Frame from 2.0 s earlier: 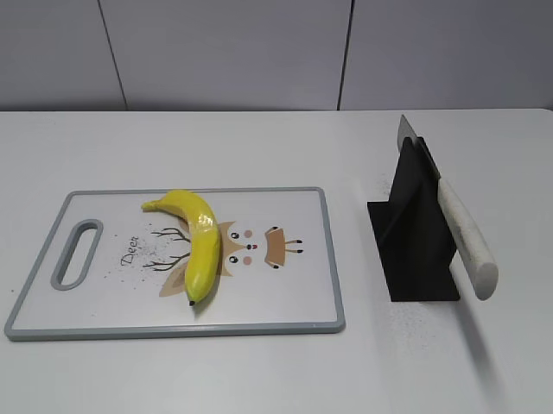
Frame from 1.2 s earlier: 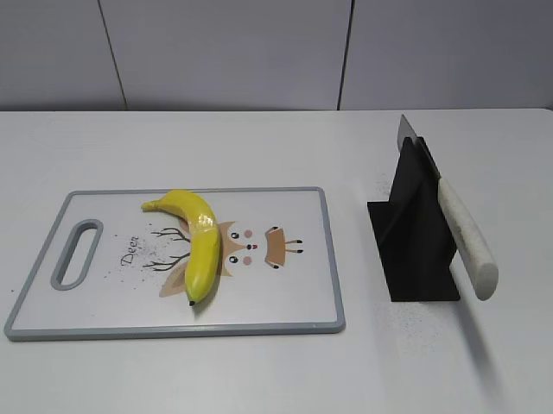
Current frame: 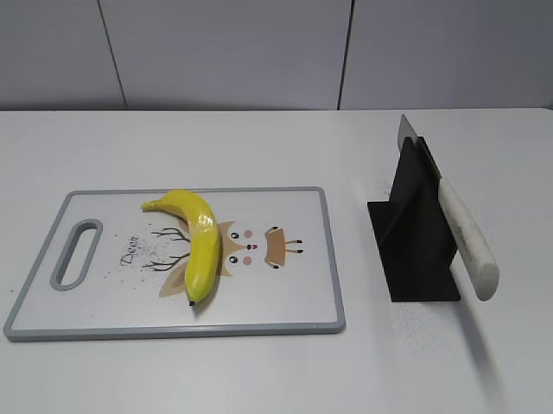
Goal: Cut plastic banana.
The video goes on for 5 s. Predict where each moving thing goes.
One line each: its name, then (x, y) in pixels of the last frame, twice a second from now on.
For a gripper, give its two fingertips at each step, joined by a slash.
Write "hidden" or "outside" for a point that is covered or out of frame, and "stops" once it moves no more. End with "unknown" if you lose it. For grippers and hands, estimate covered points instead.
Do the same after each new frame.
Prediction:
white-handled kitchen knife: (447, 198) (447, 198) (447, 198) (447, 198) (447, 198) (450, 195) (475, 168) (503, 107) (458, 67) (360, 71) (266, 120)
robot's left gripper: outside outside outside outside outside outside outside outside outside outside (48, 63)/(47, 133)
robot's right gripper: outside outside (494, 225)/outside (441, 252)/(502, 242) (442, 267)/(473, 263) (454, 259)/(471, 256) (482, 214)/(501, 212) (521, 170)/(541, 169) (502, 116)/(519, 109) (412, 98)/(420, 87) (351, 150)/(349, 137)

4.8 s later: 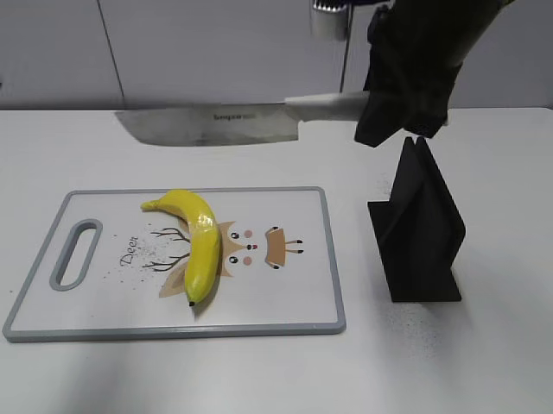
white-handled kitchen knife: (278, 117) (243, 127) (236, 153) (235, 188) (234, 192) (224, 155) (243, 144) (270, 124) (379, 68) (464, 95) (473, 141)
robot's left gripper: outside (118, 126)/(111, 182) (134, 142)/(133, 144) (165, 210)/(165, 211) (178, 222)/(178, 224) (137, 179)/(137, 180) (132, 130)/(131, 145) (46, 68)/(79, 117) outside outside outside
robot's right gripper: (363, 138)/(363, 126) (326, 138)/(324, 125) (308, 148)/(307, 136) (297, 210)/(297, 200) (302, 231)/(302, 221) (304, 186)/(303, 175) (309, 164)/(308, 152) (333, 149)/(338, 140) (380, 94)/(394, 89) (501, 142)/(518, 144) (475, 184)/(491, 187)

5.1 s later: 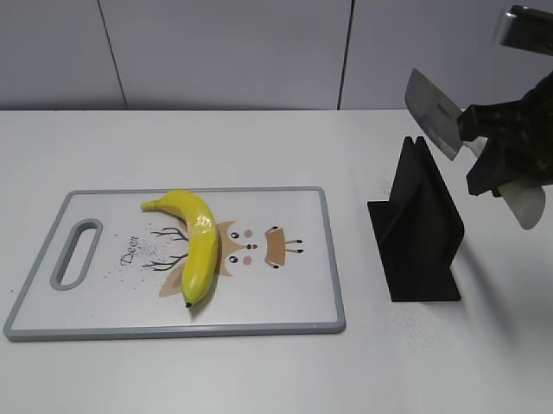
white-handled kitchen knife: (473, 146) (461, 152) (466, 150) (459, 165) (453, 180) (446, 194) stops
robot's right gripper: (473, 187)/(489, 190) (462, 204)/(477, 206) (466, 195)/(481, 197) (466, 197)/(482, 199) (454, 235)/(470, 236) (425, 252)/(485, 258) (524, 244)/outside outside outside outside outside

